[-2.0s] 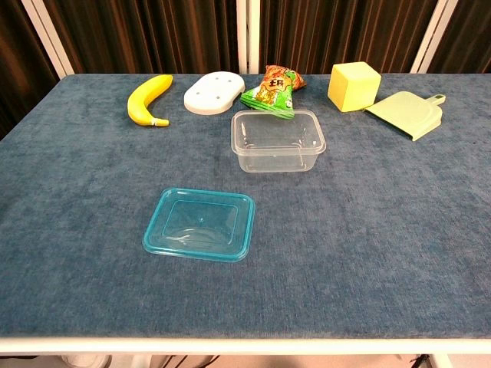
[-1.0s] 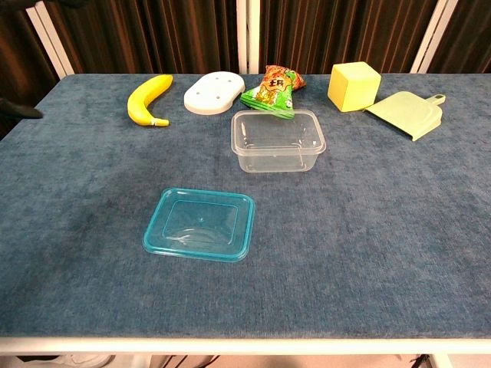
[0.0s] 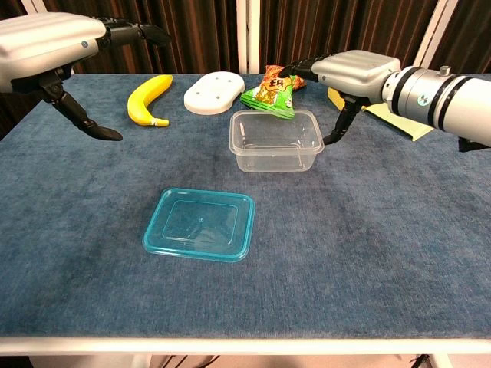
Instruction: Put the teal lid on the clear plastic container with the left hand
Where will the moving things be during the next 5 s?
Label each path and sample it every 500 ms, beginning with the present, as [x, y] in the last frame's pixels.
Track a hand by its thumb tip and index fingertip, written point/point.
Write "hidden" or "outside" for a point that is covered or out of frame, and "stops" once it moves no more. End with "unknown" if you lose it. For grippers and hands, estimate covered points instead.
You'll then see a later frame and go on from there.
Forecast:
teal plastic lid: [199, 224] [199, 224] [199, 224] [199, 224] [199, 224] [200, 224] [192, 199] [203, 142] [247, 117] [257, 127] [258, 130]
clear plastic container: [276, 141] [255, 143] stops
left robot hand: [121, 138]/[170, 41] [130, 182]/[186, 94] [128, 246]/[195, 156] [152, 253]/[214, 172] [163, 258]/[218, 183] [171, 261]/[222, 188] [166, 236]/[216, 165] [176, 176]/[227, 109] [220, 144]/[273, 92] [231, 150]/[282, 106] [233, 152]/[281, 109]
right robot hand: [322, 143]/[278, 75] [294, 156]/[248, 84] [304, 153]/[258, 81] [387, 110]/[372, 23] [431, 94]/[434, 0] [448, 97]/[461, 0] [466, 97]/[483, 0] outside outside outside outside

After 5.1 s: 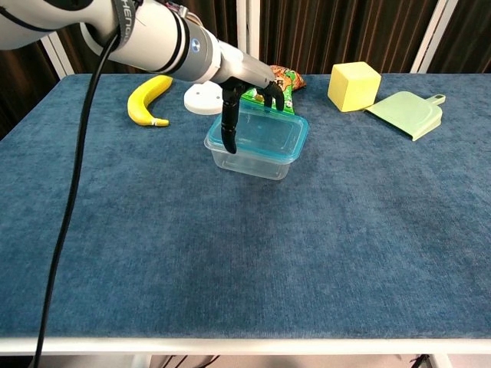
left robot hand: [234, 153]/[281, 110] [231, 154]/[275, 112] [231, 155]/[273, 109] [228, 151]/[273, 100] [211, 162]/[254, 116] [209, 168]/[253, 122] [202, 178]/[254, 125] [192, 197]/[243, 144] [213, 184]/[265, 128] [225, 202]/[278, 148] [226, 207]/[278, 152]

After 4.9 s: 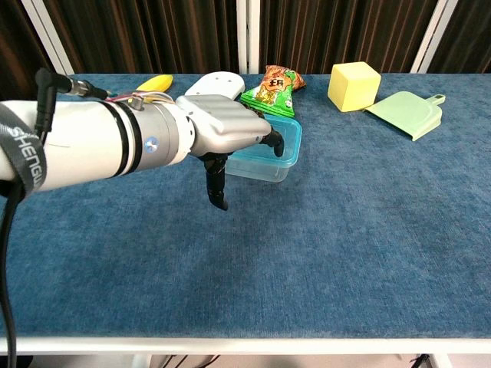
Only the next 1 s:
left robot hand: [226, 210]/[279, 156] [225, 193]/[274, 135] [56, 84]/[61, 8]

